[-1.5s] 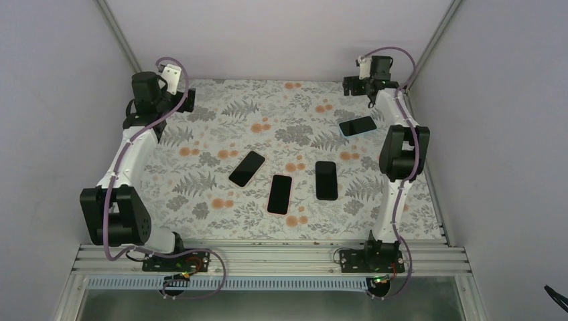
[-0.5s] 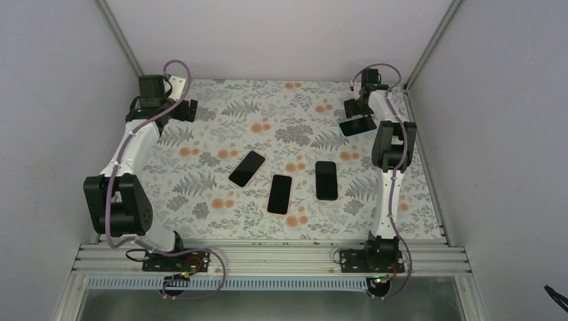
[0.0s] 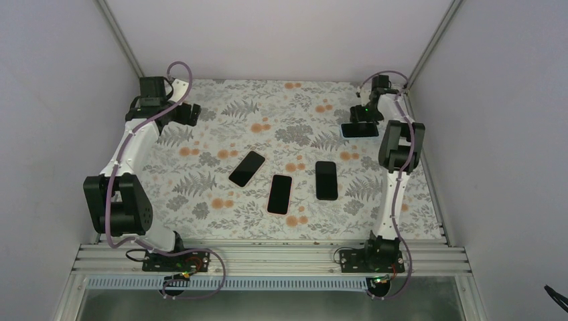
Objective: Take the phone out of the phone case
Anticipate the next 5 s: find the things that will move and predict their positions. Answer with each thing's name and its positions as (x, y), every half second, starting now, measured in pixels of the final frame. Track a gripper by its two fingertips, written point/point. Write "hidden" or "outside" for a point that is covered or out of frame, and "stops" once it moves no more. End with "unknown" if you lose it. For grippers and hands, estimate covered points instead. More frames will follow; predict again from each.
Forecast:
black phone from the light blue case: (359, 130) (356, 137) (353, 143) (350, 149) (349, 149) (335, 148) (286, 132) (274, 135) (265, 139) stops
light blue phone case: (359, 130) (356, 137) (353, 143) (350, 149) (349, 149) (335, 148) (286, 132) (274, 135) (265, 139) stops
robot's left gripper: (174, 101)/(200, 111) (179, 106)/(203, 116) (179, 105)/(204, 116) (178, 105)/(203, 116) (186, 107)/(210, 120) (236, 102)/(251, 117) (260, 118)/(269, 122) (268, 132)/(275, 131) (271, 130)/(274, 129) (265, 134)/(270, 133) (266, 132)/(267, 132)
robot's right gripper: (353, 122)/(371, 121) (359, 150)/(379, 149) (350, 162)/(371, 161) (342, 161)/(365, 157) (344, 161)/(361, 157) (332, 161)/(349, 153) (290, 150)/(305, 136) (279, 145)/(293, 130) (271, 152)/(284, 136) stops

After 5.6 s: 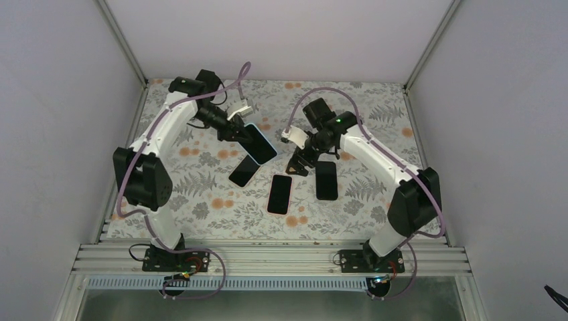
robot's left gripper: (252, 139)/(252, 140) (250, 145)/(250, 147) (251, 146)/(251, 147) (252, 146)/(252, 147) (254, 144)/(254, 145) (255, 147)/(256, 149) (256, 146)/(256, 147) (257, 145)/(257, 147) (257, 143)/(257, 144) (258, 150)/(258, 152) (259, 148)/(259, 150)
robot's right gripper: (288, 172)/(298, 151) (280, 171)/(287, 153) (276, 168)/(283, 152) (277, 170)/(282, 155) (278, 167)/(282, 155) (281, 160)/(285, 149) (282, 170)/(285, 157) (281, 167)/(284, 155) (281, 161)/(285, 150) (286, 151)/(290, 140) (289, 164)/(291, 153)

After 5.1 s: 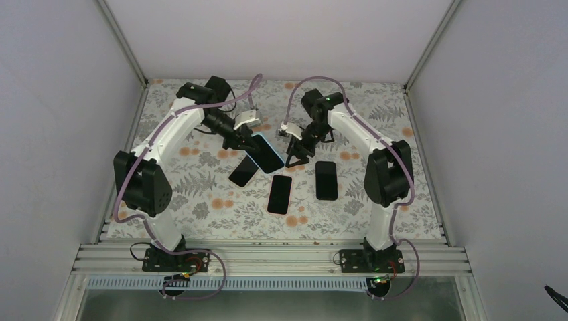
black phone from the light blue case: (264, 153) (265, 152) (265, 150) (264, 146) (260, 143) (253, 142) (251, 140) (251, 138) (257, 129) (271, 97) (274, 76)
light blue phone case: (264, 153) (265, 152) (265, 150) (264, 146) (260, 143) (253, 142) (251, 140) (251, 138) (257, 129) (271, 97) (275, 76)
robot's left gripper: (259, 148)/(259, 149) (260, 147)/(260, 149) (260, 146)/(260, 148) (260, 144)/(260, 145) (255, 139)/(255, 141) (247, 133)/(247, 134) (246, 135)/(246, 136) (251, 123)/(251, 133) (237, 112)/(241, 134) (252, 97)/(268, 119) (268, 85)/(286, 104)
robot's right gripper: (288, 166)/(289, 154) (287, 168)/(288, 157) (286, 166)/(288, 156) (285, 156)/(290, 145) (275, 152)/(279, 140) (262, 146)/(264, 132) (257, 146)/(258, 138) (246, 157)/(246, 155) (269, 132)/(269, 131) (278, 93)/(279, 92) (281, 84)/(283, 84)

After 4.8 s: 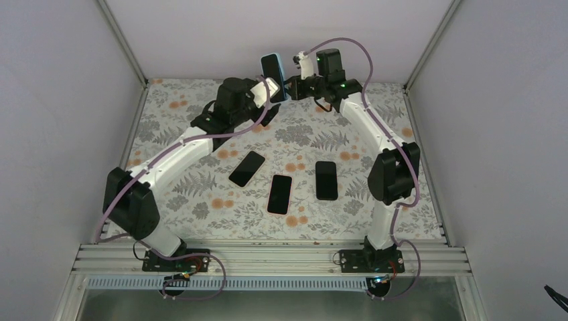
black phone from the light blue case: (274, 77) (274, 75) (274, 72) (275, 70) (278, 66) (281, 66) (285, 74) (277, 90) (230, 111) (194, 130) (197, 137)
light blue phone case: (275, 77) (275, 75) (274, 72) (276, 70) (279, 66) (282, 66) (286, 74) (294, 90) (314, 114) (333, 132) (346, 141)
robot's left gripper: (261, 85)/(280, 105) (270, 87)/(288, 105) (264, 81)/(285, 97) (266, 76)/(286, 89) (273, 80)/(285, 87) (276, 83)/(282, 87) (280, 89)/(282, 89) (276, 97)/(277, 98) (241, 115)/(242, 116) (195, 137)/(196, 138) (201, 149)/(204, 155)
robot's right gripper: (281, 86)/(283, 86) (281, 84)/(282, 83) (280, 83)/(281, 82) (279, 81)/(280, 80) (280, 82)/(281, 82) (281, 85)/(282, 84) (285, 88)/(286, 88) (302, 101)/(303, 100) (323, 118)/(324, 118) (338, 142)/(339, 142) (352, 149)/(359, 149)

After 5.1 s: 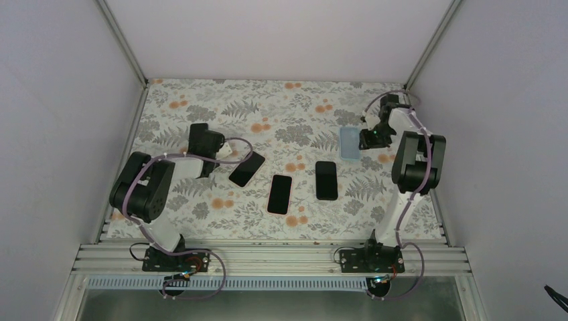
phone in a black case: (327, 180) (327, 180) (327, 180) (327, 180) (327, 180) (327, 181) (333, 187) (335, 198) (334, 200) (334, 200) (331, 194)
robot's left gripper: (203, 149)/(207, 156) (232, 126)/(244, 148) (240, 131)/(250, 150) stops
robot's right gripper: (360, 148)/(371, 147) (328, 156)/(345, 140) (312, 197)/(309, 171) (306, 189)/(318, 170) (306, 182)/(321, 160) (309, 172)/(324, 151) (330, 169)/(346, 149) (342, 190)/(357, 168) (338, 206)/(348, 185) (337, 214)/(347, 193) (338, 212)/(345, 195)

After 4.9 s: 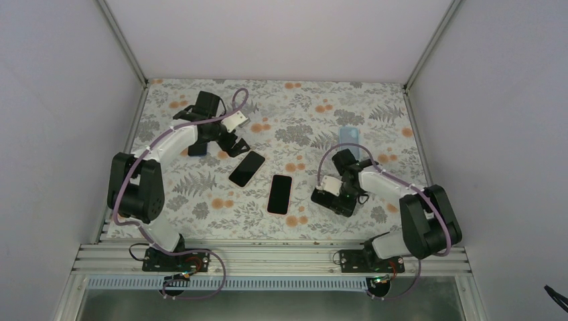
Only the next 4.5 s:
phone in a black case: (334, 200) (319, 169) (296, 153) (287, 147) (283, 150) (274, 152) (274, 157) (275, 158) (276, 160) (280, 176)
robot's left gripper: (235, 132)/(249, 149) (259, 133)/(267, 149) (274, 133)/(280, 140) (277, 137)/(280, 140) (280, 143)/(280, 144) (271, 151)/(271, 153) (271, 157)/(271, 159) (272, 157)/(272, 159) (271, 157)/(271, 159) (276, 176)/(275, 178)
robot's right gripper: (338, 213)/(345, 195) (323, 182)/(332, 164) (301, 166)/(309, 146) (288, 154)/(297, 135) (284, 155)/(297, 128) (295, 166)/(301, 141) (296, 166)/(300, 146) (298, 171)/(300, 152) (298, 169)/(300, 151) (300, 149)/(305, 130)

